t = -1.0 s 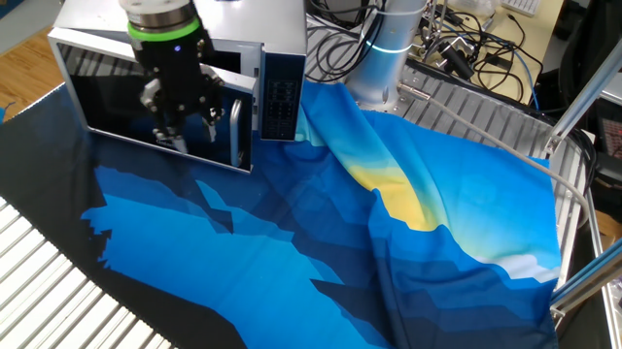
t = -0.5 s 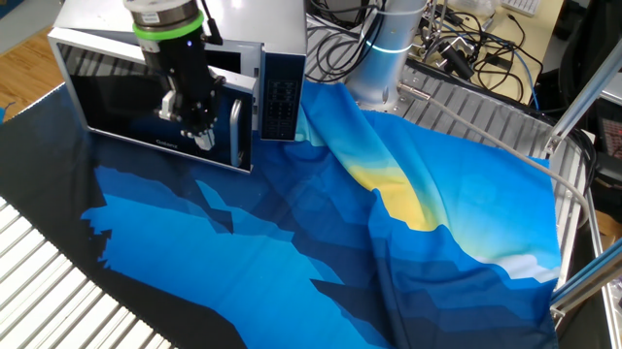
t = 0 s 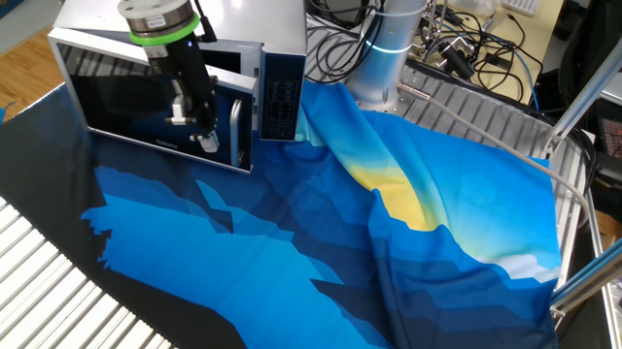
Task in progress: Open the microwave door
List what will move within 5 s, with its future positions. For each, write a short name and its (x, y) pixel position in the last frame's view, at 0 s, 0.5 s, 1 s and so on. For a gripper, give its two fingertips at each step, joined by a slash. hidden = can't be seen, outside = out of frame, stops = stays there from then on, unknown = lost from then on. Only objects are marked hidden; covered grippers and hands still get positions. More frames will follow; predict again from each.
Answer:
robot gripper: (212, 151)/(208, 147) (220, 152)/(217, 147) (228, 153)/(226, 148) (231, 152)/(229, 147) (227, 145)/(224, 141) (227, 137)/(223, 133) (230, 136)/(226, 133) (232, 138)/(228, 135) (240, 144)/(235, 141) (269, 165)/(264, 162) (280, 167)/(275, 165)

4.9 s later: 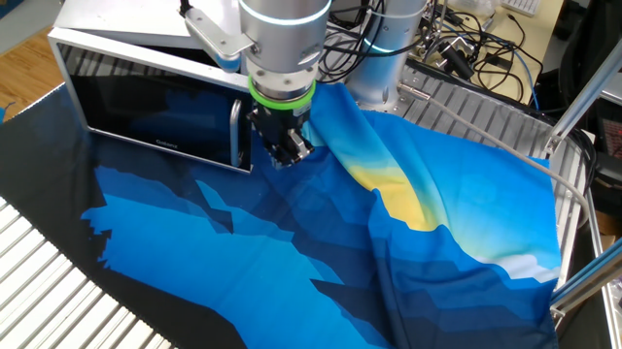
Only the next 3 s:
robot gripper: (280, 167)/(275, 164) (282, 170)/(277, 167) (287, 173)/(282, 170) (297, 179)/(292, 176) (312, 188)/(307, 185) (321, 192)/(316, 190) (322, 193)/(317, 190)

